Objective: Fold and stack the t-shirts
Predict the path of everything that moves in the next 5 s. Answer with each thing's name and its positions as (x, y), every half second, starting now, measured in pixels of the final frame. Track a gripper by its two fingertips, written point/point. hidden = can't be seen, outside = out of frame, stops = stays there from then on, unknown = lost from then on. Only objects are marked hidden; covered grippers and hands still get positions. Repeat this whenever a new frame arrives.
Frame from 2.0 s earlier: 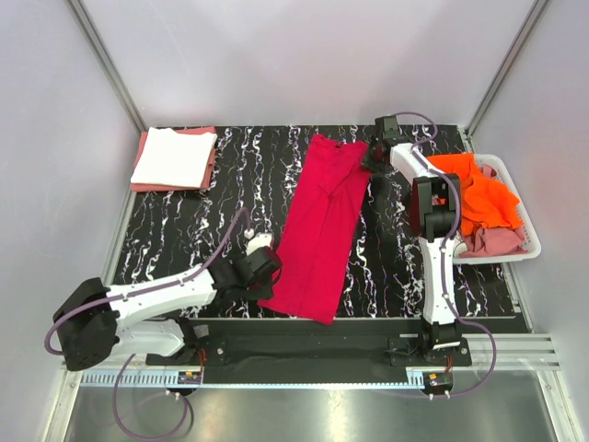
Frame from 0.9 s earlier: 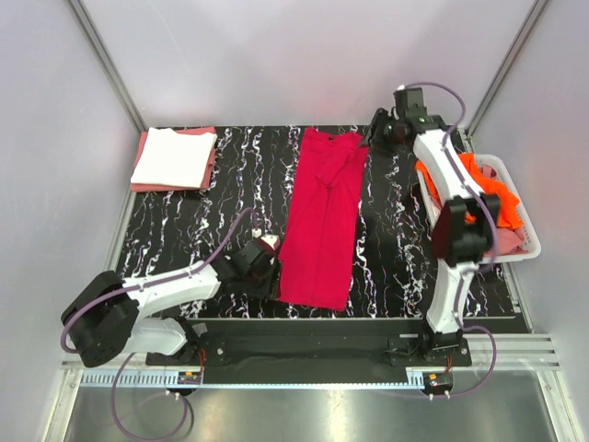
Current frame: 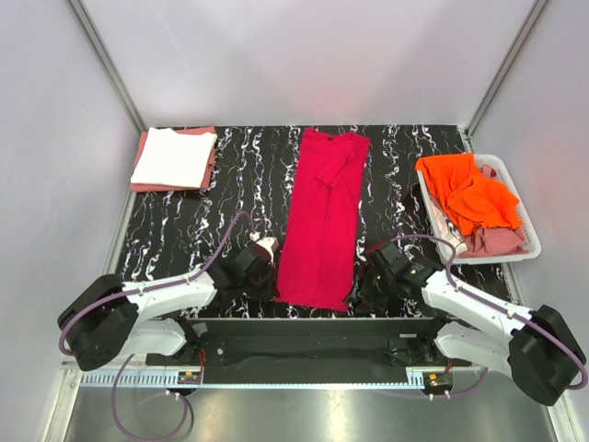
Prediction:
red t-shirt: (324, 220) (323, 221) (323, 223) (326, 225) (327, 226) (328, 227) (329, 210) (329, 194) (329, 188) stops
left gripper: (279, 296)/(273, 300) (280, 297)/(274, 301) (278, 300)/(273, 304) (284, 303)/(278, 306) (285, 305)/(278, 307) (290, 300)/(286, 302) (300, 248)/(296, 249) (303, 196)/(300, 198) (300, 183)/(297, 185) (301, 179)/(297, 181) (298, 180)/(291, 182)
right gripper: (345, 300)/(354, 308) (344, 300)/(352, 307) (352, 303)/(357, 308) (357, 306)/(361, 309) (360, 307)/(363, 310) (364, 299)/(368, 302) (355, 247)/(358, 250) (355, 198)/(359, 201) (357, 181)/(361, 184) stops

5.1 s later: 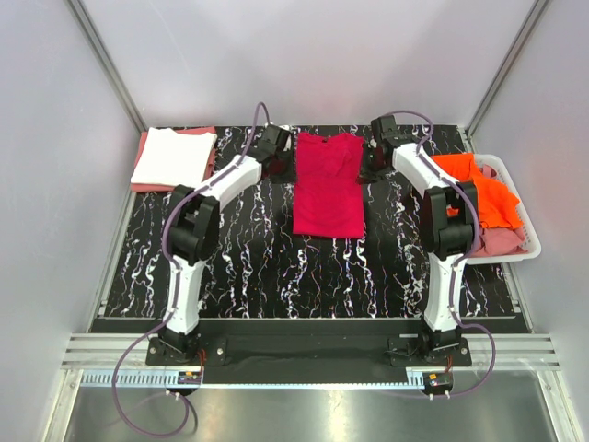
red t-shirt: (329, 186) (329, 186) (329, 186) (329, 187) (327, 196) (323, 228) stops
left gripper: (297, 180)/(289, 182) (290, 186)/(279, 188) (294, 211)/(282, 213) (297, 230)/(288, 232) (293, 244)/(288, 245) (284, 278)/(277, 280) (305, 248)/(296, 249) (307, 227)/(298, 228) (301, 215)/(293, 216) (293, 249)/(284, 250) (291, 284)/(283, 286)
right gripper: (357, 180)/(364, 182) (358, 193)/(367, 198) (359, 212)/(368, 218) (360, 228)/(367, 233) (361, 246)/(366, 248) (361, 278)/(366, 282) (353, 246)/(361, 250) (352, 229)/(361, 234) (354, 223)/(363, 228) (360, 246)/(370, 254) (364, 274)/(374, 282)

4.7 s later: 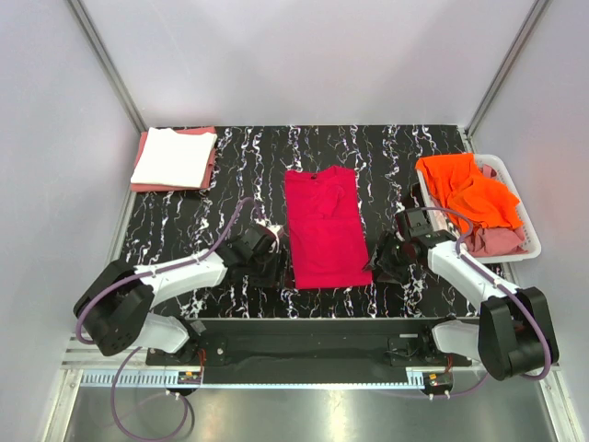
red t-shirt: (326, 229) (326, 229) (325, 229) (324, 229) (323, 231) (325, 236) (327, 241) (327, 240) (325, 227) (325, 214) (327, 209)
left gripper: (288, 284)/(279, 286) (294, 285)/(286, 286) (292, 282)/(286, 284) (289, 282)/(285, 284) (287, 282)/(282, 284) (289, 283)/(285, 284) (291, 283)/(287, 285) (292, 271)/(288, 273) (293, 214)/(289, 216) (297, 178)/(293, 179) (298, 171)/(290, 173)
right gripper: (364, 269)/(375, 280) (364, 278)/(373, 285) (364, 278)/(370, 284) (360, 282)/(366, 286) (357, 284)/(363, 288) (362, 284)/(368, 288) (368, 284)/(372, 288) (370, 276)/(374, 280) (363, 224)/(367, 227) (361, 194)/(365, 197) (363, 187)/(369, 192)

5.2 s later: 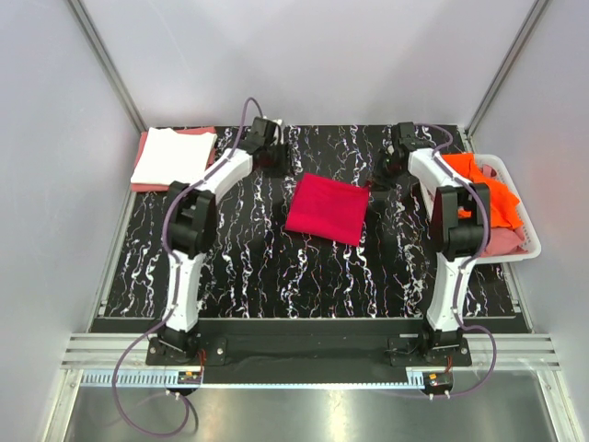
red t-shirt: (328, 209) (328, 209) (328, 211) (326, 215) (322, 225) (319, 233) (319, 234) (316, 235) stops
left gripper: (295, 174)/(284, 176) (298, 212)/(288, 212) (295, 225)/(288, 226) (292, 231)/(287, 232) (287, 243)/(283, 245) (286, 253)/(279, 255) (300, 247)/(291, 248) (303, 237)/(294, 238) (291, 220)/(283, 221) (289, 219)/(280, 220) (289, 216)/(280, 217)
right gripper: (364, 185)/(371, 191) (359, 208)/(370, 212) (354, 235)/(363, 241) (358, 245)/(364, 247) (362, 252)/(367, 255) (361, 255)/(369, 258) (357, 245)/(366, 249) (351, 231)/(359, 234) (347, 216)/(355, 219) (346, 211)/(353, 215) (347, 207)/(354, 212)

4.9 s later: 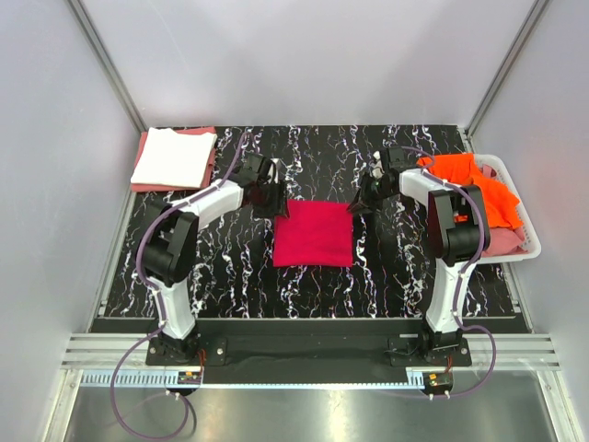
red t-shirt: (313, 234) (313, 234) (313, 234) (313, 234) (312, 231) (297, 221) (253, 200) (213, 165) (193, 150) (181, 142) (179, 139)
left gripper: (289, 216)/(280, 217) (289, 215)/(279, 215) (288, 213)/(278, 214) (290, 224)/(283, 223) (288, 219)/(283, 218) (276, 202)/(272, 201) (239, 180)/(234, 179) (209, 147)/(204, 146) (188, 134)/(183, 134) (173, 131)/(168, 131) (171, 129)/(165, 129)
right gripper: (347, 209)/(354, 214) (347, 203)/(354, 207) (346, 196)/(354, 201) (355, 184)/(366, 190) (359, 199)/(370, 205) (360, 201)/(373, 209) (360, 199)/(373, 207) (358, 190)/(373, 197) (357, 183)/(372, 190) stops

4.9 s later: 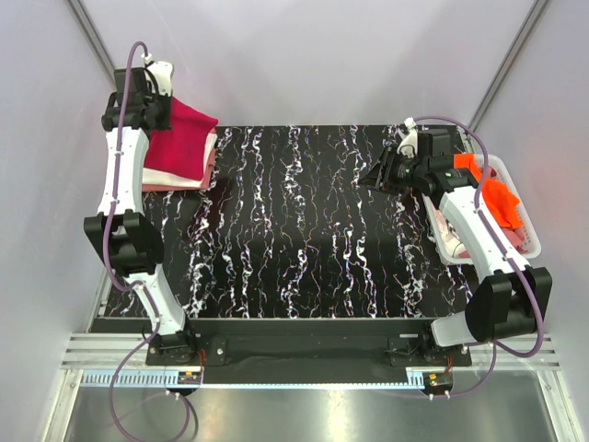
red t-shirt: (179, 139) (182, 142) (179, 150) (177, 152) (176, 153) (175, 154) stops
left gripper: (170, 129)/(165, 129) (174, 131)/(169, 131) (166, 135)/(160, 135) (160, 138)/(155, 138) (162, 142)/(155, 142) (168, 144)/(158, 146) (178, 150)/(167, 153) (198, 173)/(189, 177) (242, 175)/(230, 183) (284, 202)/(255, 222) (285, 207)/(254, 227)
right gripper: (357, 182)/(372, 190) (358, 180)/(373, 187) (359, 179)/(373, 187) (360, 178)/(374, 186) (361, 178)/(375, 186) (361, 179)/(375, 187) (360, 181)/(375, 189) (359, 181)/(375, 190) (361, 183)/(381, 194) (372, 197)/(397, 212) (378, 199)/(402, 217)

